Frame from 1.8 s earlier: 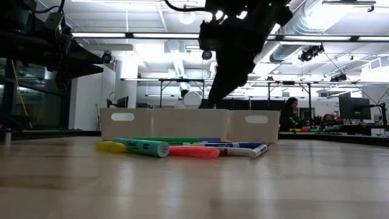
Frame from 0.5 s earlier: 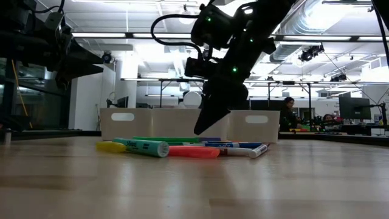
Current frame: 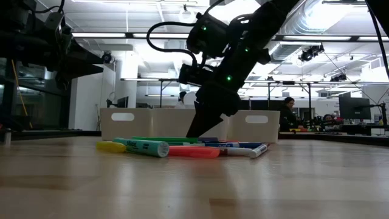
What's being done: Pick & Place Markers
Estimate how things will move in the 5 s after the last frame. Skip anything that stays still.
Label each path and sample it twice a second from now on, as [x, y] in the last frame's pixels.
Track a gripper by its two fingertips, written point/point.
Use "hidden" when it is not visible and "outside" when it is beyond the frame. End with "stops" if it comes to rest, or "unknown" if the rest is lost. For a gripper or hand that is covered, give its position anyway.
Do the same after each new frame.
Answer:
purple highlighter: [190, 141] [189, 141] [188, 139] [186, 137] [185, 137] [183, 118] [190, 94] [218, 81] [251, 77] [261, 81] [259, 92]
robot's right gripper: [187, 144]/[188, 142] [192, 148]/[193, 146] [185, 144]/[188, 144] [181, 143]/[184, 143] [181, 142]/[183, 142] [179, 122]/[180, 123] [182, 93]/[184, 96] [211, 83]/[214, 86] [250, 82]/[253, 83] [258, 87]/[262, 88] [246, 105]/[250, 106]

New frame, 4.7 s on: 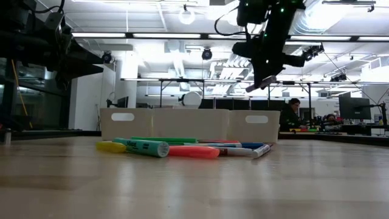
purple highlighter: [261, 85] [259, 97] [257, 110] [255, 119] [255, 119] hidden hidden hidden hidden hidden hidden
robot's right gripper: [257, 89]/[260, 90] [242, 115]/[246, 116] [240, 125]/[245, 125] [242, 125]/[247, 126] [240, 123]/[245, 124] [239, 111]/[251, 113] [234, 79]/[241, 82] [224, 59]/[225, 67] [183, 81]/[185, 86] [150, 108]/[155, 109] [156, 131]/[161, 129]

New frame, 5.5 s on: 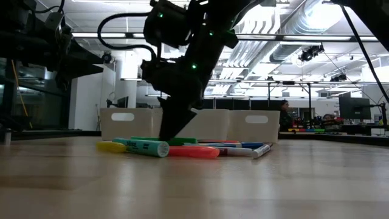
green highlighter: [164, 141] [163, 141] [163, 141] [164, 141] [161, 129] [169, 109] [178, 99] [218, 90] [250, 83] [248, 87] [252, 108]
robot's right gripper: [161, 142]/[165, 140] [164, 148]/[168, 147] [173, 151]/[174, 150] [169, 150]/[171, 150] [165, 131]/[166, 131] [174, 110]/[175, 111] [184, 100]/[185, 102] [225, 92]/[225, 94] [251, 83]/[252, 85] [245, 87]/[247, 89] [244, 109]/[247, 110]

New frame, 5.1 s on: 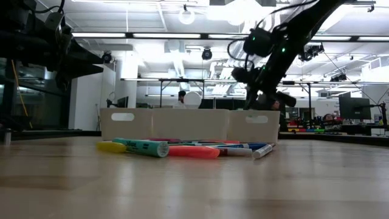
robot's left gripper: [104, 71]/[104, 63] [104, 71]/[104, 63] [104, 71]/[104, 63] [104, 71]/[104, 63] [104, 71]/[104, 63] [104, 71]/[104, 63] [104, 70]/[104, 63] [104, 70]/[105, 62] [104, 61]/[101, 51] [114, 59]/[111, 50] [122, 73]/[115, 65]
robot's right gripper: [243, 114]/[246, 116] [240, 118]/[245, 120] [242, 117]/[247, 119] [234, 104]/[239, 106] [248, 91]/[251, 95] [292, 79]/[292, 85] [304, 73]/[302, 79] [299, 72]/[298, 78] stops

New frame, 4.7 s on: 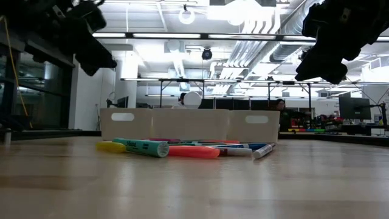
teal highlighter: [141, 147] [141, 147] [141, 147] [141, 147] [141, 147] [141, 147] [141, 147] [141, 142] [204, 67] [245, 19] [252, 9]
yellow highlighter: [111, 147] [111, 147] [111, 147] [111, 147] [111, 147] [110, 147] [104, 147] [95, 148] stops
robot's left gripper: [116, 66]/[112, 57] [126, 81]/[117, 74] [144, 102]/[133, 101] [147, 114]/[135, 115] [145, 135]/[130, 139] [147, 143]/[132, 147] [139, 152]/[132, 153] [145, 146]/[140, 147] [209, 71]/[207, 71] [257, 15]/[259, 13] [262, 4]/[265, 1]
robot's right gripper: [297, 73]/[297, 78] [298, 73]/[297, 79] [301, 73]/[299, 79] [304, 72]/[302, 78] [307, 72]/[304, 78] [308, 71]/[304, 78] [308, 71]/[304, 78] [308, 71]/[305, 78] [304, 68]/[301, 74] [274, 15]/[270, 22] outside

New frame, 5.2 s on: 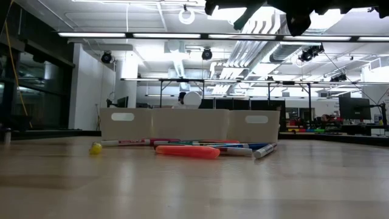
teal highlighter: [253, 8] [252, 9] [252, 9] [254, 15] [255, 32] [252, 60] [247, 89] [243, 111] [248, 119] hidden hidden
robot's left gripper: [262, 4]/[265, 1] [262, 5]/[264, 2] [262, 5]/[264, 3] [258, 11]/[264, 4] [229, 23]/[234, 21] [196, 52]/[200, 50] [195, 68]/[197, 65] [192, 69]/[193, 66] stops
robot's right gripper: outside outside outside outside [260, 20]/[259, 24] [252, 50]/[253, 53] [244, 80]/[246, 82] [236, 104]/[239, 106] [241, 115]/[245, 116] [240, 113]/[246, 115] [235, 87]/[238, 89]

